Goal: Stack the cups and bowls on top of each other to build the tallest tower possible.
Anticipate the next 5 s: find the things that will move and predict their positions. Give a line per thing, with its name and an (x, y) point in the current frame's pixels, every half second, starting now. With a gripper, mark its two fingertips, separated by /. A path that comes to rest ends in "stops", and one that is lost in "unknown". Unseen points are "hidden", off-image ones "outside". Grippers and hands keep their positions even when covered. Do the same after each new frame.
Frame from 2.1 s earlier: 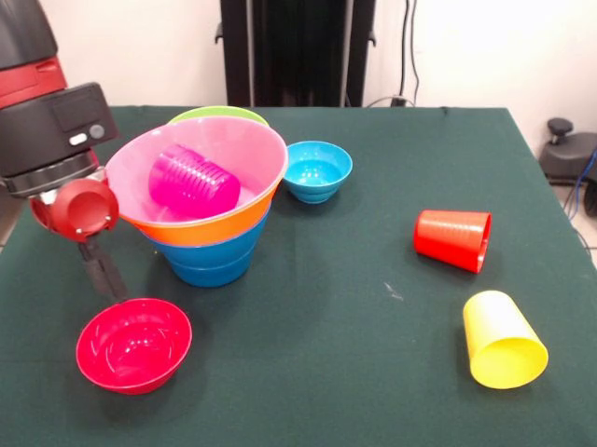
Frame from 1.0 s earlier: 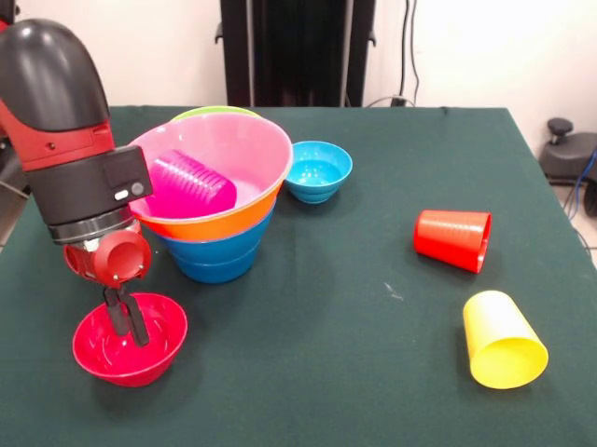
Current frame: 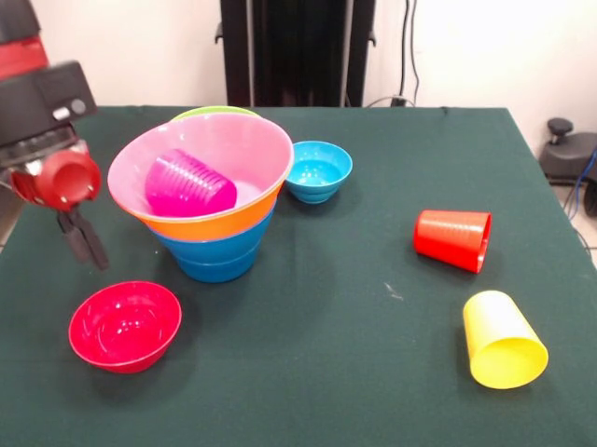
small red bowl: (125, 327) (125, 327) (125, 327) (123, 324) (118, 313) (106, 307) (101, 308) (100, 280) (99, 232) (102, 190) (116, 139)
gripper: (103, 268)/(88, 262) (86, 252)/(72, 247) (115, 265)/(96, 259) (115, 308)/(95, 301) (102, 315)/(87, 308) (87, 308)/(87, 308) (84, 303)/(84, 303) (82, 279)/(82, 279) (76, 226)/(76, 226) (75, 177)/(75, 177) (91, 145)/(91, 145)

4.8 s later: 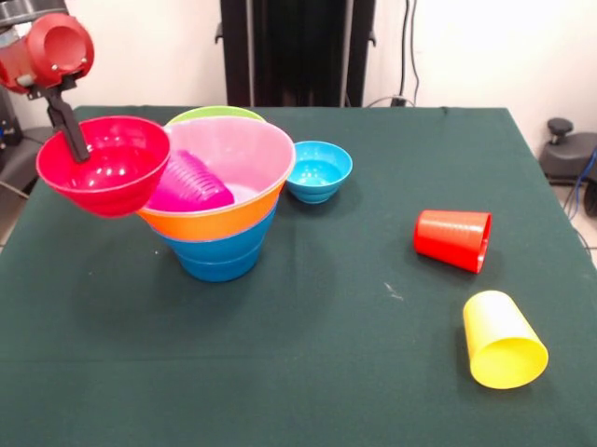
small red bowl: (104, 165) (135, 99) (165, 23) (176, 21) (187, 28) (193, 36) (224, 112) (245, 160) stops
gripper: (82, 162)/(82, 162) (109, 93)/(109, 93) (133, 17)/(133, 17) (146, 13)/(146, 13) (158, 24)/(158, 24) (163, 28)/(163, 28) (179, 43)/(158, 43) (164, 45)/(143, 45) (162, 45)/(141, 44) (153, 16)/(132, 16) (176, 16)/(153, 16)

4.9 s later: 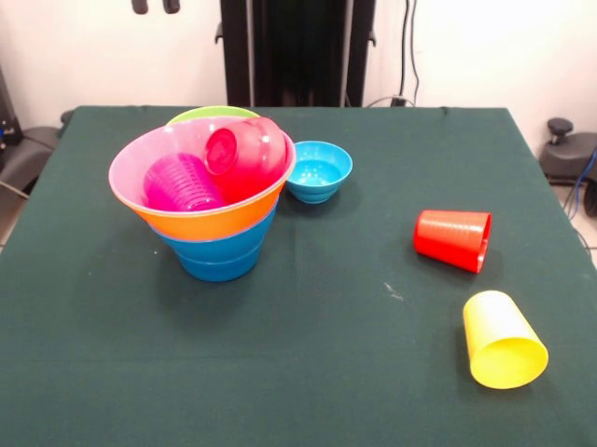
gripper: (170, 14)/(147, 14) (195, 35)/(171, 35) (229, 55)/(203, 55) (278, 59)/(251, 60) (338, 59)/(311, 60) (337, 64)/(312, 64) (288, 139)/(269, 133) (269, 195)/(252, 185) (291, 193)/(273, 184) (308, 139)/(289, 133) (366, 126)/(343, 123)

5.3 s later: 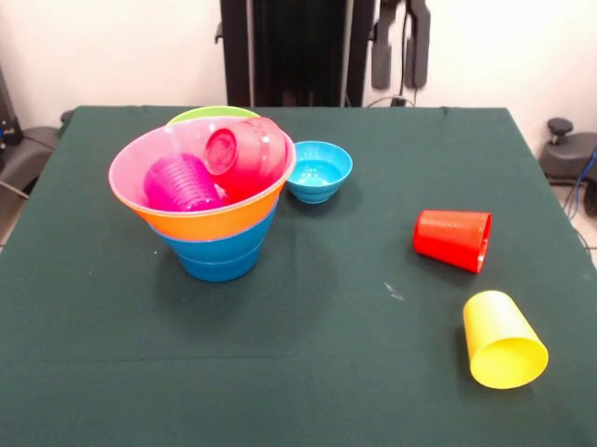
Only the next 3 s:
gripper: (404, 84)/(379, 84) outside outside outside outside outside (217, 10)/(212, 2)

